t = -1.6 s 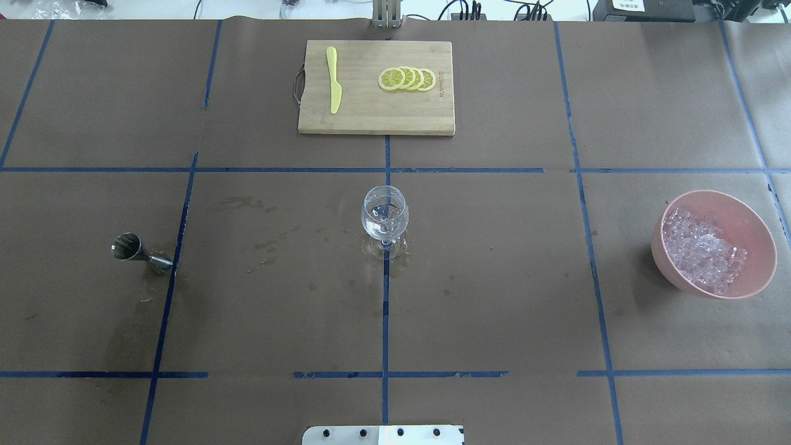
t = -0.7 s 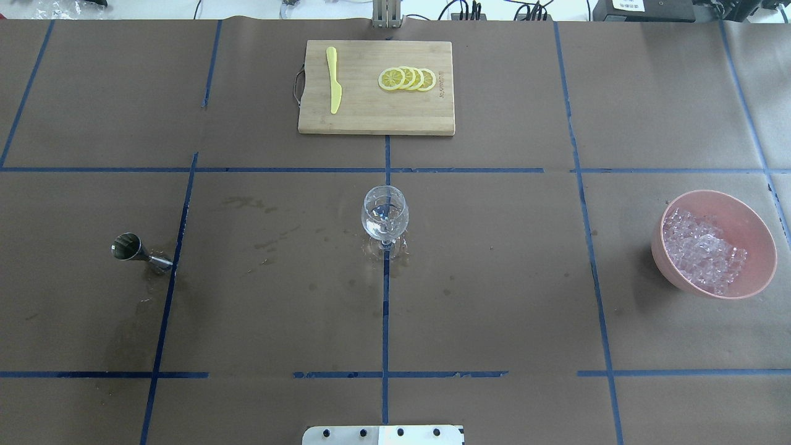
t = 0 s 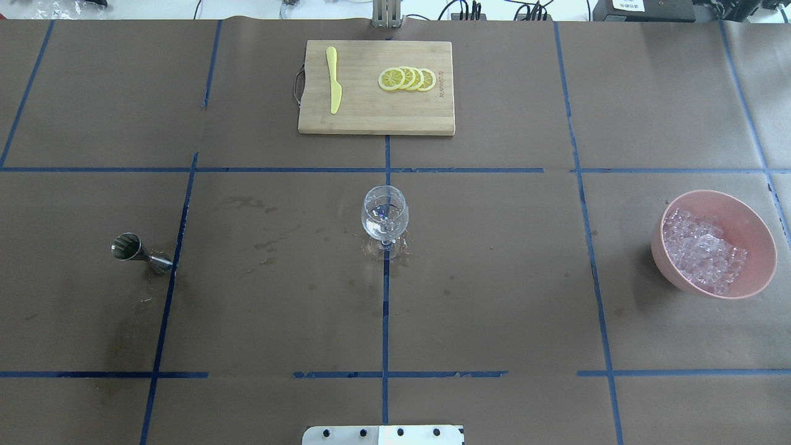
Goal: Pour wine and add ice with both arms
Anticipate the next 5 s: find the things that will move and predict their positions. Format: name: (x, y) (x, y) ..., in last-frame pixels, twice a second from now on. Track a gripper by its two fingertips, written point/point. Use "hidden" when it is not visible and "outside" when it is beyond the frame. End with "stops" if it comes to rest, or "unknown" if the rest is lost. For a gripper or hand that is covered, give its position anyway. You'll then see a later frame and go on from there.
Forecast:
robot's left gripper: outside outside outside outside/(36, 145) (65, 185)/(113, 200) (85, 222)/(135, 235) (104, 239)/(154, 251) (113, 249)/(160, 259) (126, 252)/(169, 261) (137, 251)/(161, 256) (138, 251)/(158, 255)

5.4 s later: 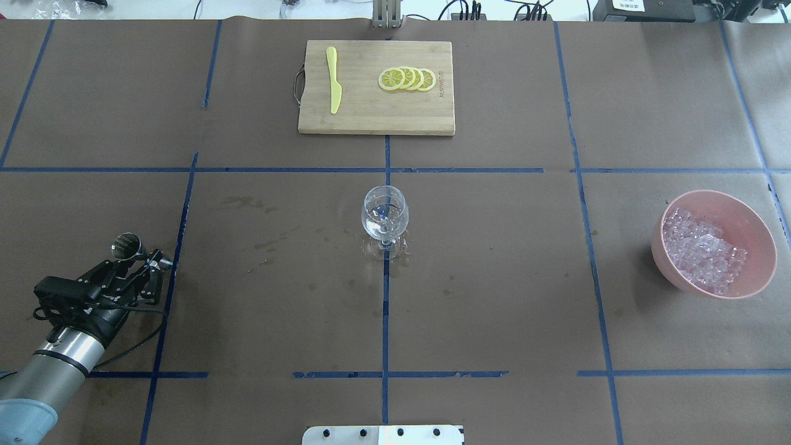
steel jigger: (141, 253) (139, 251) (144, 247) (155, 240) (203, 224) (255, 204) (301, 195) (333, 193) (342, 190) (346, 186) (344, 180)
robot's left gripper: (138, 250)/(158, 253) (138, 249)/(155, 252) (144, 245)/(155, 247) (159, 238)/(170, 241) (210, 221)/(221, 225) (262, 201)/(273, 206) (304, 195)/(315, 201) (329, 192)/(340, 198) (333, 186)/(343, 194) (335, 179)/(343, 187) (333, 169)/(340, 178)

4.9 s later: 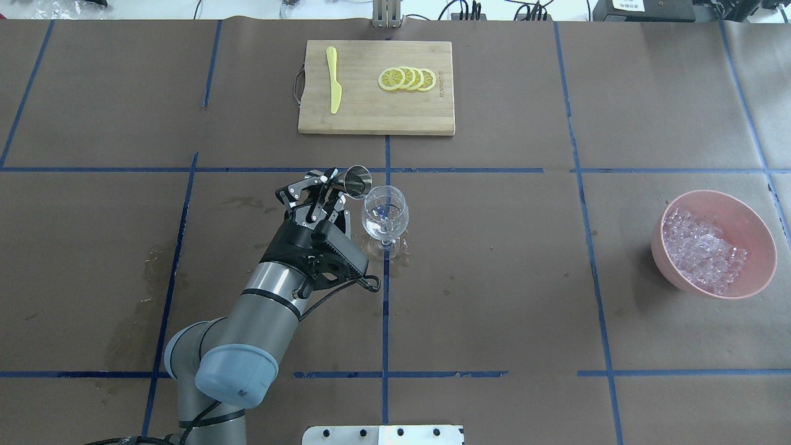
steel jigger: (345, 182) (343, 175) (341, 173) (336, 169) (335, 165) (334, 162) (330, 153) (324, 151) (298, 163) (230, 186) (130, 205)
robot's left gripper: (333, 172)/(340, 181) (337, 164)/(342, 173) (335, 159)/(339, 169) (333, 155)/(334, 164) (332, 150)/(332, 158) (333, 149)/(333, 157) (329, 140)/(330, 149) (324, 134)/(329, 143) (291, 146)/(298, 156) (223, 175)/(232, 185) (140, 199)/(149, 209)

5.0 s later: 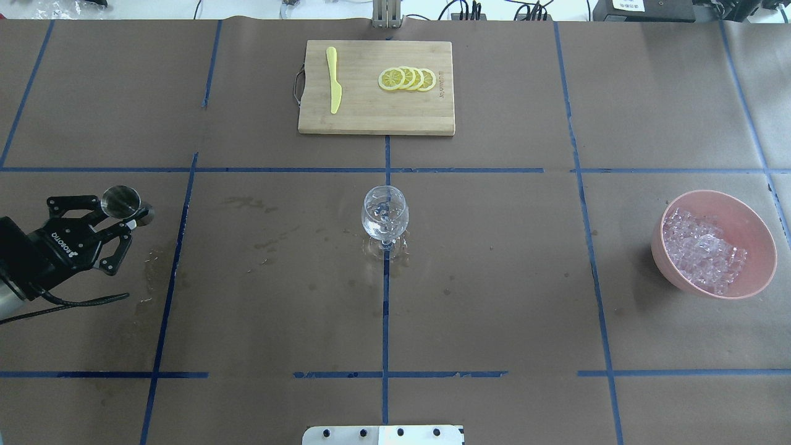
steel jigger: (126, 205) (120, 212) (105, 200) (120, 211) (135, 223) (142, 232) (145, 239) (145, 244) stops
robot's left gripper: (139, 200)/(148, 210) (132, 211)/(140, 218) (117, 200)/(126, 205) (133, 206)/(142, 210) (146, 222)/(155, 226) (150, 232)/(159, 236) (152, 238)/(160, 242) (152, 240)/(161, 244) (147, 237)/(165, 246) (132, 232)/(170, 252) (125, 216)/(166, 235)

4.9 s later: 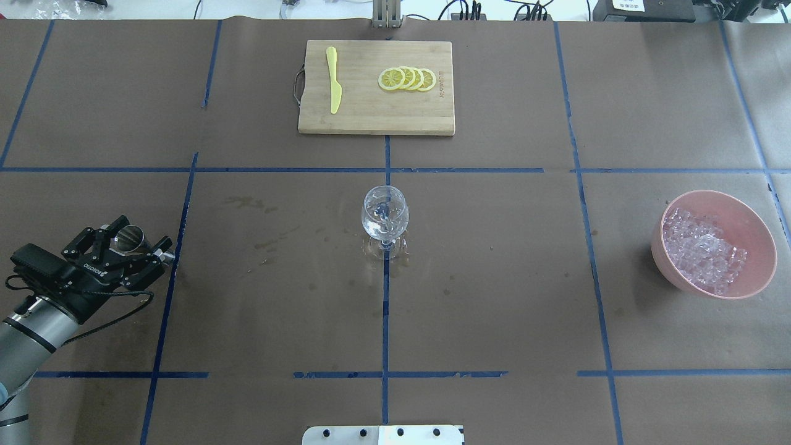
robot's left gripper: (127, 220)/(168, 239) (115, 196)/(159, 217) (86, 147)/(128, 176) outside/(36, 114) outside outside outside outside outside outside outside
robot's right gripper: outside outside outside outside outside outside outside outside outside (739, 211)/(780, 207) (711, 236)/(752, 230)

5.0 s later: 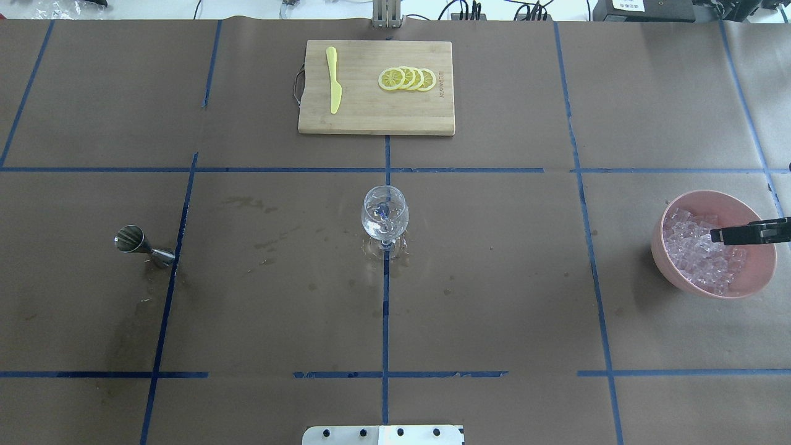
clear ice cube: (707, 242) (707, 242) (707, 242) (707, 242) (707, 242) (711, 235) (708, 209) (643, 184) hidden hidden hidden
robot's right gripper: (710, 237)/(751, 230) (703, 253)/(737, 235) (700, 260)/(723, 234) (697, 258)/(718, 232) (698, 255)/(715, 234) (705, 245)/(712, 237) (707, 220)/(714, 212) (655, 183)/(665, 178) (525, 188)/(537, 187) (423, 196)/(437, 195) (389, 198)/(403, 197)

